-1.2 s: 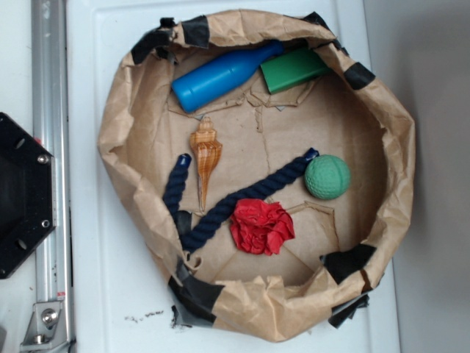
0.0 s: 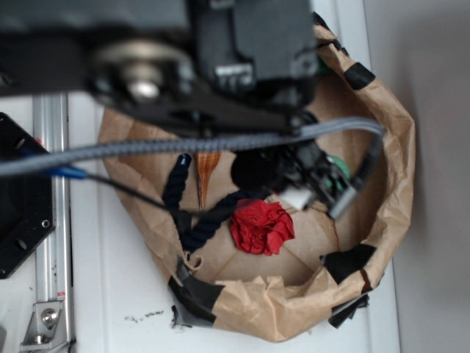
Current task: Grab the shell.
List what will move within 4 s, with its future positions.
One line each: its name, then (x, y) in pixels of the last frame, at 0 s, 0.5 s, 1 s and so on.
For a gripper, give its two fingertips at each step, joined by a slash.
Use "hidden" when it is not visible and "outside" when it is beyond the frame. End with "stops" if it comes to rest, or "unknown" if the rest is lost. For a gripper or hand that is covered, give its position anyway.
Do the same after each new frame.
orange spiral seashell: (206, 155) (206, 155) (206, 155) (206, 155) (206, 155) (206, 156) (206, 156) (237, 153) (267, 151)
gripper: (246, 118)/(301, 143) (213, 129)/(261, 147) (204, 134)/(248, 150) (191, 135)/(232, 150) (186, 137)/(222, 149) (192, 138)/(222, 149) (198, 140)/(222, 149) (229, 135)/(255, 147) (259, 130)/(289, 145)

